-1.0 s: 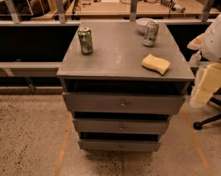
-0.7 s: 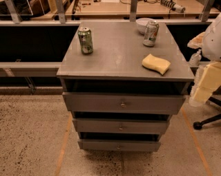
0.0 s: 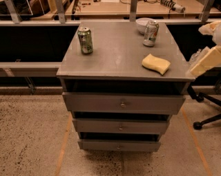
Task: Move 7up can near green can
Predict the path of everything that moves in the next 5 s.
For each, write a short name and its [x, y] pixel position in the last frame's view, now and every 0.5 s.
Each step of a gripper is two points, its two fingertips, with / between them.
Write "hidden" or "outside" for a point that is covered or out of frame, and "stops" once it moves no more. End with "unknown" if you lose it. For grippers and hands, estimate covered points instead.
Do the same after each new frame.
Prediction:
silver 7up can: [151, 33] [151, 33] [151, 33] [151, 33] [151, 33] [151, 33] [151, 33] [150, 33] [148, 34] [143, 31] [136, 30]
robot gripper: [189, 74]/[191, 66] [180, 54]/[184, 49] [172, 47]/[177, 42] [161, 47]/[165, 42] [147, 43]/[154, 37] [141, 34]/[148, 29] [136, 30]/[144, 25] [137, 28]/[143, 25] [138, 29]/[143, 26] [133, 25]/[137, 23] [126, 25]/[130, 23]

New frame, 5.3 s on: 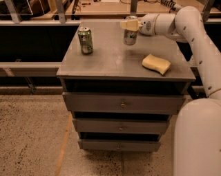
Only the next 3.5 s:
silver 7up can: [131, 30] [122, 33] [115, 36] [109, 39] [103, 42] stops
robot gripper: [122, 25]/[126, 22] [113, 27]/[117, 24] [106, 30]/[109, 27] [99, 34]/[103, 30] [92, 37]/[96, 34] [90, 39]/[95, 33] [102, 34]/[108, 29] [115, 29]/[121, 24]

